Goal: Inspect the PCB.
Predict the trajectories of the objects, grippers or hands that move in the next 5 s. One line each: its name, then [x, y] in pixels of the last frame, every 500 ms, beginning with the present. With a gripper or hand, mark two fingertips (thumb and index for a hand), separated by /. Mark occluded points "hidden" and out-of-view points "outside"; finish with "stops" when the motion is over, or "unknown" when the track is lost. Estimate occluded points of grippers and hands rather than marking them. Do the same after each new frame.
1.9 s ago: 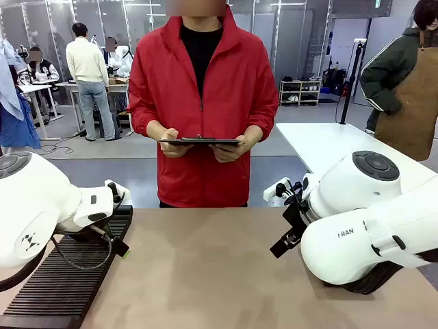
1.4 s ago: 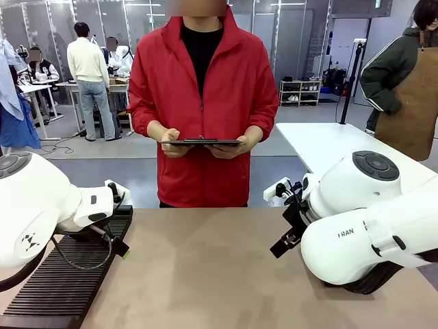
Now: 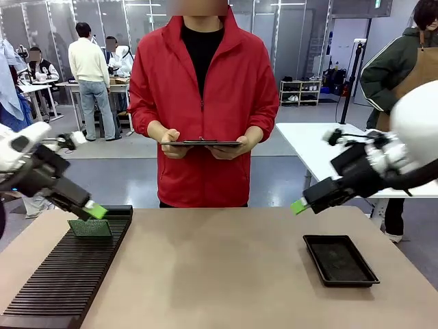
robot's left gripper: [102, 216]/[91, 217] [15, 215]/[27, 228] outside outside outside [21, 213]/[6, 205] [60, 232]/[49, 210] [59, 234]/[51, 212] [54, 233]/[50, 208] [46, 234]/[56, 207] [60, 233]/[71, 209]
robot's right gripper: [312, 210]/[294, 209] [366, 211]/[366, 193] [427, 245]/outside outside stops

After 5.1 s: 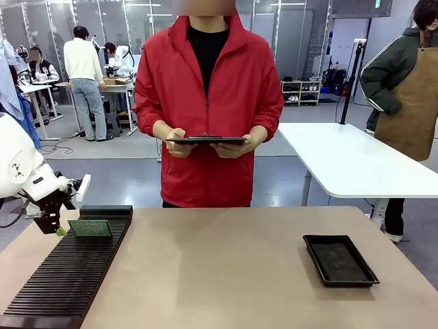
green circuit board: [90, 228] [90, 228] [90, 228] [90, 228] [89, 223] [86, 216] [91, 208] [99, 201] [103, 196] [117, 175] [132, 170]
black clipboard with paper: [206, 140] [206, 140] [206, 144] [207, 147] [207, 149] [207, 149] [208, 149] [210, 148] stops
hand on the left: [183, 132]/[198, 145] [183, 132]/[198, 145] [183, 135]/[195, 149] [182, 139]/[192, 153] stops
hand on the right: [244, 137]/[218, 144] [244, 137]/[218, 144] [243, 140]/[219, 148] [242, 142]/[219, 153] [242, 143]/[220, 154] [242, 143]/[220, 154] [243, 143]/[220, 154] [244, 143]/[221, 154] [242, 143]/[222, 155] [238, 143]/[222, 155] [236, 143]/[222, 155]
robot's left gripper: [62, 234]/[72, 209] [67, 236]/[77, 215] [71, 235]/[77, 221] [75, 230]/[76, 228] [75, 228]/[76, 228] [65, 212]/[65, 211] [76, 220]/[76, 220] [88, 214]/[88, 214] [91, 211]/[90, 211] [116, 176]/[116, 177] [131, 174]/[131, 175]

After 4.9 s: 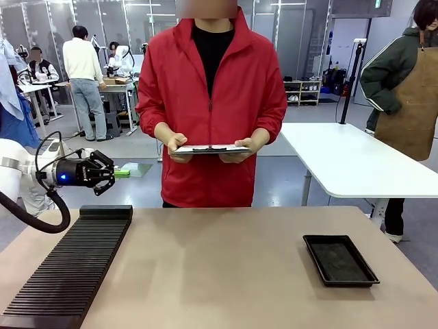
green circuit board: [132, 170] [133, 168] [134, 165] [134, 164] [135, 164] [136, 164] [138, 163] [146, 161] [166, 135] [187, 116] [210, 110]
black clipboard with paper: [211, 149] [213, 148] [215, 147] [219, 145] [223, 142] [225, 143] [226, 144] [227, 146] [224, 148] [221, 147] [220, 144]
thin red pen: [210, 147] [212, 145] [215, 144] [218, 142] [222, 140] [224, 140] [226, 141] [227, 144] [222, 146] [219, 145] [218, 140]
hand on the left: [184, 140]/[193, 156] [182, 140]/[192, 154] [179, 140]/[191, 153] [164, 145]/[174, 158] [141, 154]/[148, 168] [137, 156]/[141, 169] [138, 156]/[139, 167] [144, 155]/[142, 163] [161, 128]/[162, 135] [179, 109]/[181, 116] [198, 103]/[199, 111]
hand on the right: [236, 143]/[222, 156] [238, 142]/[223, 154] [239, 141]/[225, 153] [242, 139]/[227, 151] [246, 137]/[229, 149] [247, 137]/[231, 149] [247, 137]/[231, 151] [248, 139]/[233, 153] [246, 141]/[232, 155] [244, 141]/[229, 154] [243, 138]/[225, 148]
robot's left gripper: [129, 174]/[129, 175] [131, 168]/[131, 169] [131, 169]/[132, 169] [131, 169]/[132, 169] [131, 169]/[132, 169] [132, 169]/[132, 170] [132, 168]/[132, 171] [130, 161]/[131, 178] [127, 157]/[129, 183] stops

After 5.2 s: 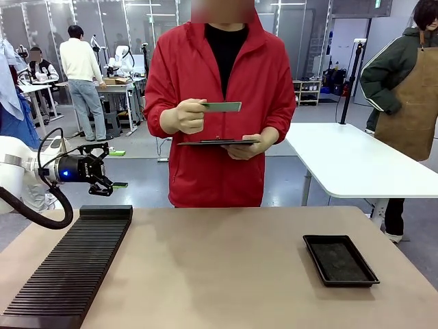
green circuit board: [219, 107] [218, 110] [219, 105] [219, 100] [220, 101] [234, 110] [268, 113] [285, 131] [280, 145] [281, 150] [278, 145]
black clipboard with paper: [219, 143] [218, 141] [219, 142] [220, 141] [221, 141] [230, 144] [244, 147] [247, 153] [241, 151] [246, 153] [244, 150]
thin red pen: [218, 138] [216, 137] [217, 138] [218, 137] [219, 137] [228, 140] [241, 143] [244, 150] hidden hidden hidden
hand on the left: [206, 101]/[207, 109] [205, 103]/[206, 112] [206, 100]/[208, 107] [207, 96]/[209, 103] [209, 97]/[210, 104] [220, 105]/[221, 113] [251, 111]/[253, 118] [270, 129]/[268, 136] [264, 143]/[263, 150] [266, 147]/[266, 155] [264, 144]/[266, 151]
hand on the right: [243, 137]/[223, 146] [242, 136]/[222, 145] [243, 136]/[223, 145] [244, 136]/[224, 145] [245, 136]/[225, 144] [252, 138]/[233, 148] [262, 142]/[242, 152] [265, 146]/[246, 158] [263, 145]/[244, 161] [266, 146]/[248, 162] [267, 145]/[250, 160]
robot's left gripper: [125, 156]/[128, 184] [122, 153]/[125, 182] [46, 163]/[57, 197] outside outside stops
robot's right gripper: outside outside outside outside outside outside outside outside outside [435, 254]/outside [378, 212]/[382, 174]

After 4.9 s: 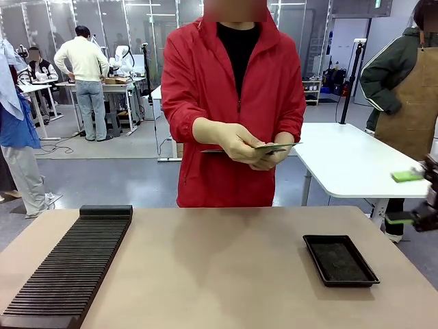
hand on the left: [264, 144]/[266, 151] [266, 144]/[267, 151] [267, 144]/[268, 152] [268, 145]/[270, 152] [266, 146]/[269, 154] [264, 147]/[268, 155] [264, 143]/[266, 155] [264, 143]/[266, 155] [264, 143]/[266, 155] [264, 143]/[265, 156] [258, 139]/[264, 161]
robot's right gripper: [392, 220]/[397, 183] [341, 193]/[341, 153] [321, 172]/[321, 130] [291, 169]/[288, 128] [278, 163]/[276, 131] [272, 155]/[272, 143] [271, 149]/[271, 148] stops

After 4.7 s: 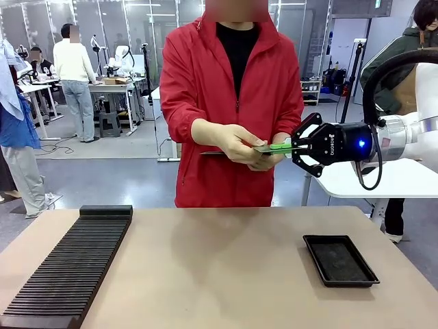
green circuit board: [279, 149] [279, 149] [279, 149] [280, 150] [308, 162] [344, 183] [346, 202] [347, 220] [348, 233] [347, 238] [339, 248]
black clipboard with paper: [242, 152] [236, 155] [229, 155] [224, 155] [227, 152] [231, 148] [229, 145] [226, 143] [223, 142] [221, 143] [219, 144]
thin red pen: hidden hidden hidden hidden hidden [229, 142] [228, 135] [227, 127] [221, 121] [208, 120] [199, 119]
hand on the left: [264, 143]/[265, 156] [254, 136]/[263, 164] [244, 133]/[258, 164] [237, 138]/[248, 160] [229, 142]/[238, 150] [221, 141]/[231, 138] [224, 136]/[231, 133] [226, 131]/[231, 127] [223, 127]/[226, 123] [211, 126]/[213, 122] [202, 125]/[204, 120]
hand on the right: [267, 145]/[248, 162] [256, 147]/[245, 160] [246, 147]/[238, 159] [242, 147]/[232, 160] [246, 145]/[232, 158] [251, 142]/[234, 152] [247, 141]/[231, 150] [244, 139]/[229, 148] [241, 138]/[227, 147] [238, 138]/[224, 147] [237, 138]/[223, 147]
robot's right gripper: [271, 150]/[271, 148] [271, 150]/[271, 149] [271, 150]/[271, 149] [271, 150]/[271, 149] [307, 167]/[307, 166] [348, 198]/[347, 197] [348, 233]/[347, 232] [348, 245]/[347, 244] [348, 244]/[348, 243] [346, 250]/[345, 249] [338, 261]/[338, 261]

